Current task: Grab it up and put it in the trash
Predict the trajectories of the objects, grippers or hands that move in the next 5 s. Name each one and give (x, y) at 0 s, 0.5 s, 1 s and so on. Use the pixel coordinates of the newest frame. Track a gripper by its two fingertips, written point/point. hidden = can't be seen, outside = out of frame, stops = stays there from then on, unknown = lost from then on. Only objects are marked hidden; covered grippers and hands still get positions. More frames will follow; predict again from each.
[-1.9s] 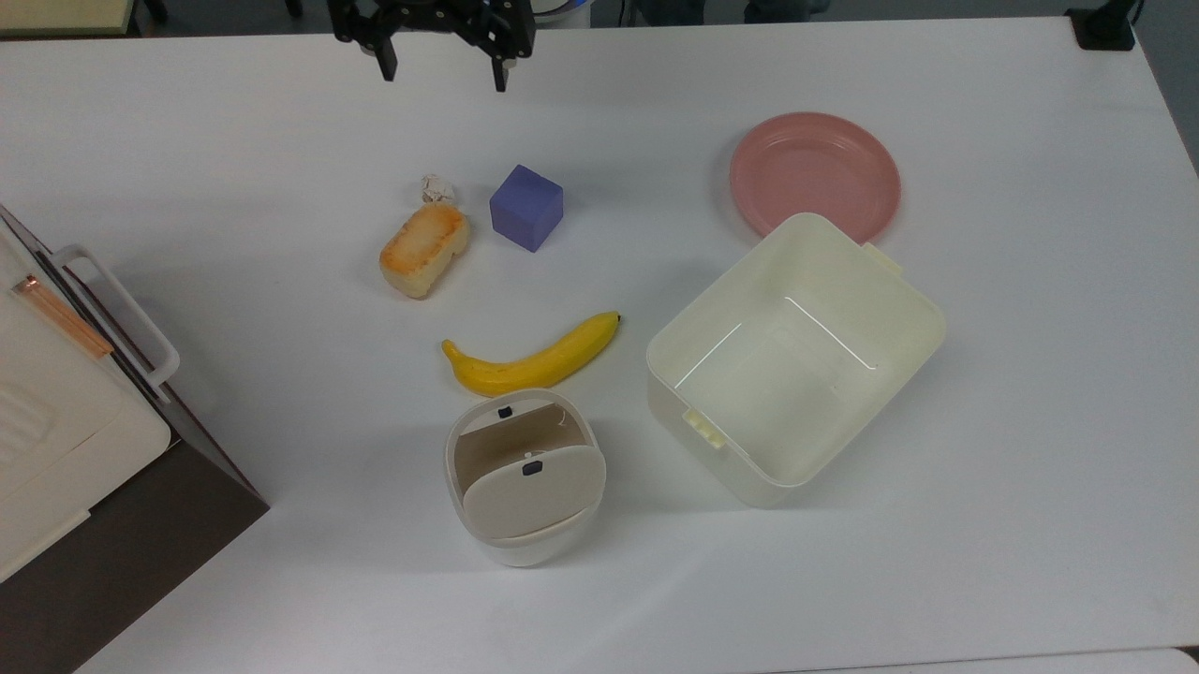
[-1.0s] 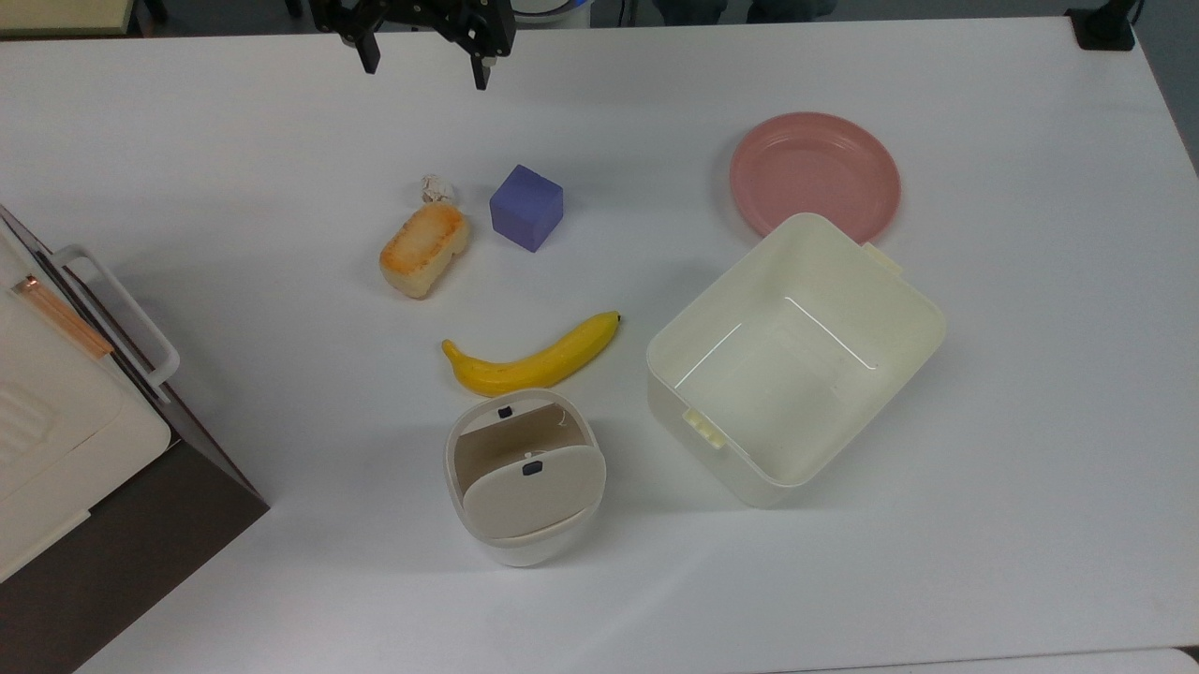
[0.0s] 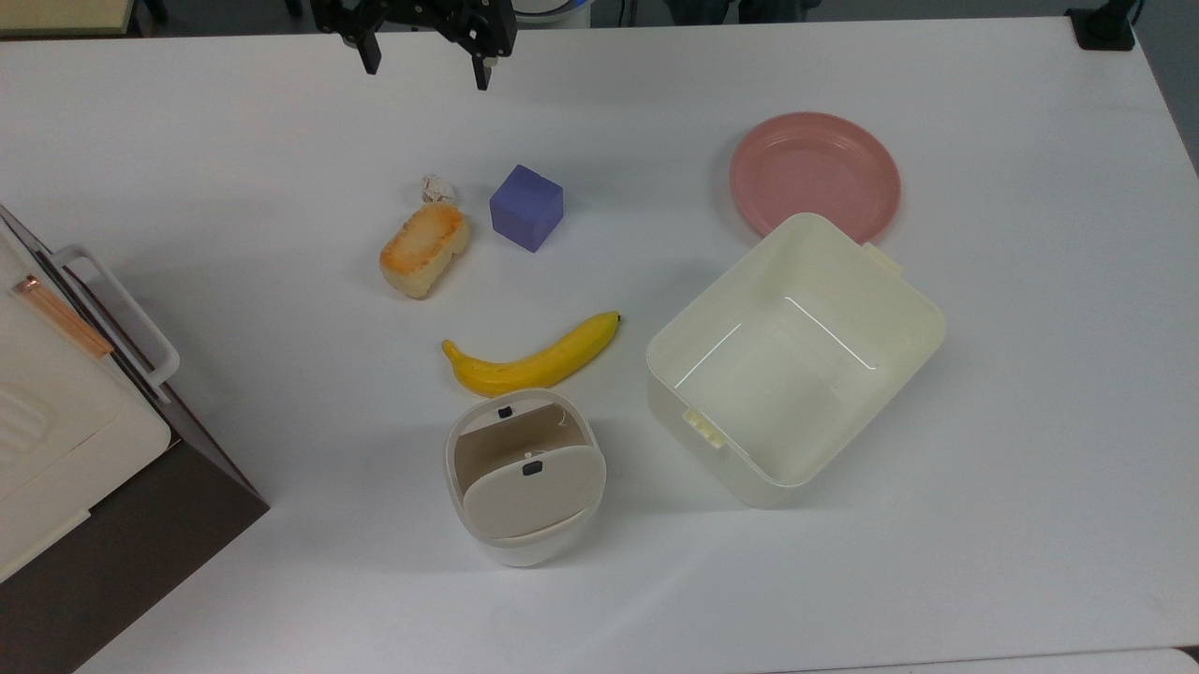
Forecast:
gripper: (383, 74)/(478, 87) (392, 83)/(487, 92) (378, 109)/(466, 109) (397, 159)/(473, 156) (391, 173)/(461, 171) (398, 191)/(454, 189) (420, 190)/(470, 188) (456, 190)/(477, 190) (437, 187)/(454, 187) (416, 171)/(483, 168) (425, 153)/(491, 146)

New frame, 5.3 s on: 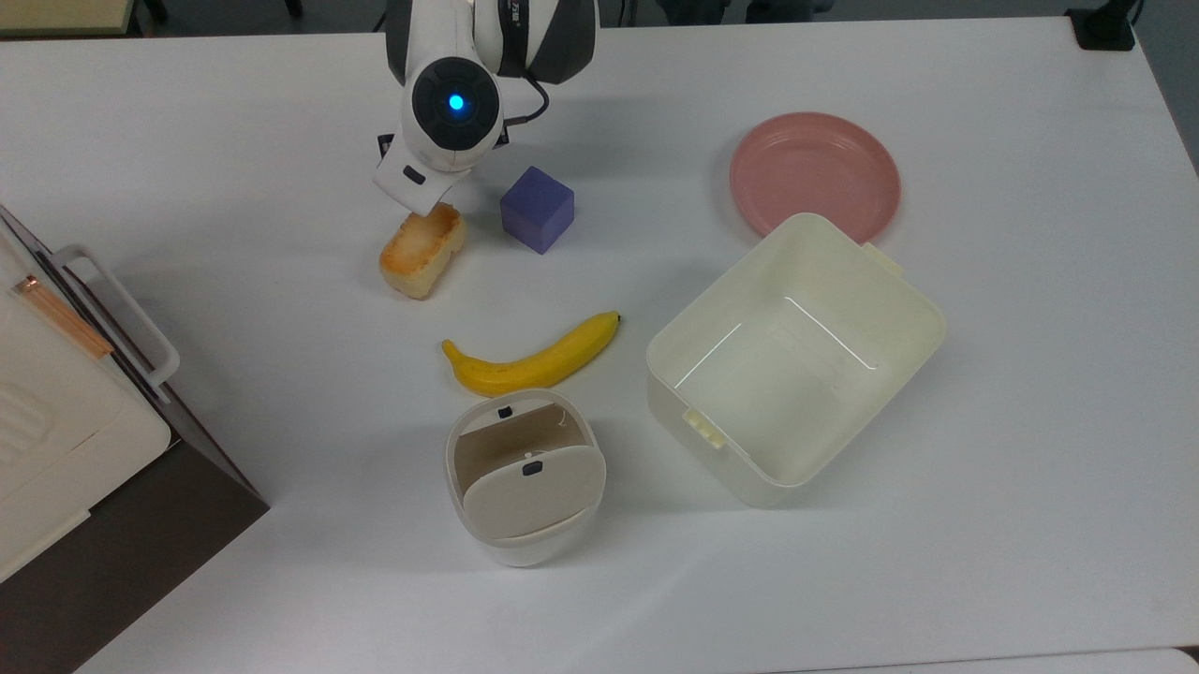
crumpled paper ball: hidden hidden hidden (433, 137) (433, 137) hidden hidden (401, 148) (410, 299) (441, 404) hidden
gripper: (435, 149)/(479, 142) (450, 140)/(451, 140) (416, 131)/(448, 125) (391, 121)/(460, 102) (408, 122)/(461, 105) (424, 124)/(461, 112) (436, 120)/(448, 116) (410, 128)/(424, 124) (400, 291)/(417, 292) (438, 405)/(455, 408) (436, 406)/(512, 416)

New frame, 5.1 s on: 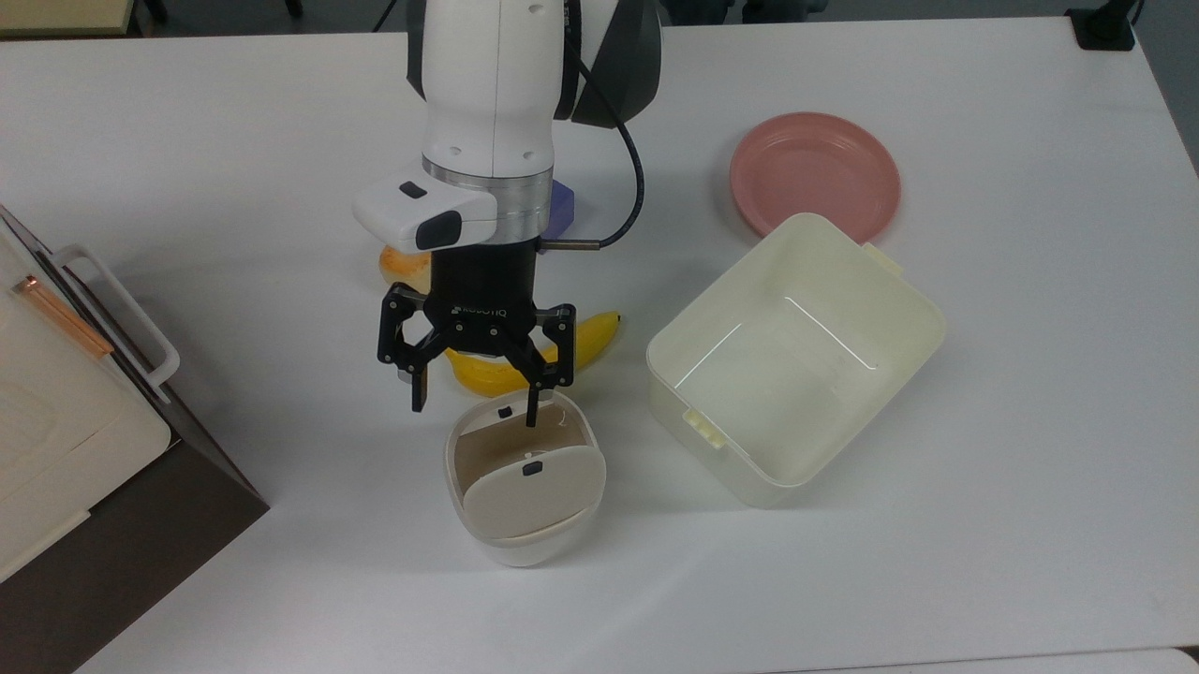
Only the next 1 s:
gripper: (429, 400)/(522, 413) (421, 236)/(518, 258) (432, 111)/(530, 114)

